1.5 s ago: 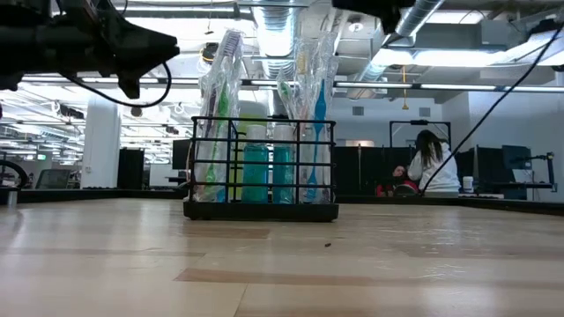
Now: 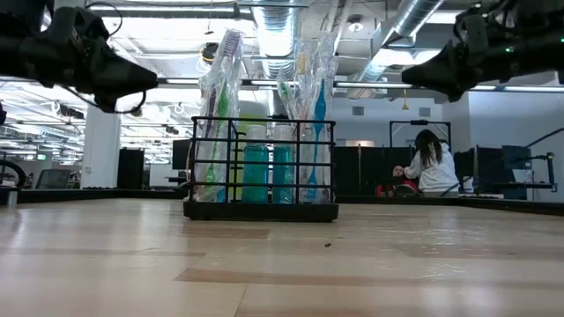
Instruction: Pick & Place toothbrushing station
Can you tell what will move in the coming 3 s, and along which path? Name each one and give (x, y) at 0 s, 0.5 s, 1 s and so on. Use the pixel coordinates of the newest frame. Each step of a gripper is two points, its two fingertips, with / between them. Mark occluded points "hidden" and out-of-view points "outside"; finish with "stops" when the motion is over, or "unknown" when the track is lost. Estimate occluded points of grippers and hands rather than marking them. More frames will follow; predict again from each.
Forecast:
robot's left gripper: (160, 85)/(158, 80) (154, 71)/(153, 66) (150, 81)/(148, 76) (150, 72)/(148, 66) (152, 77)/(150, 72) (155, 89)/(152, 85) (155, 98)/(153, 94)
robot's right gripper: (400, 77)/(401, 79) (420, 71)/(420, 74) (423, 89)/(422, 91) (423, 95)/(423, 98) stops

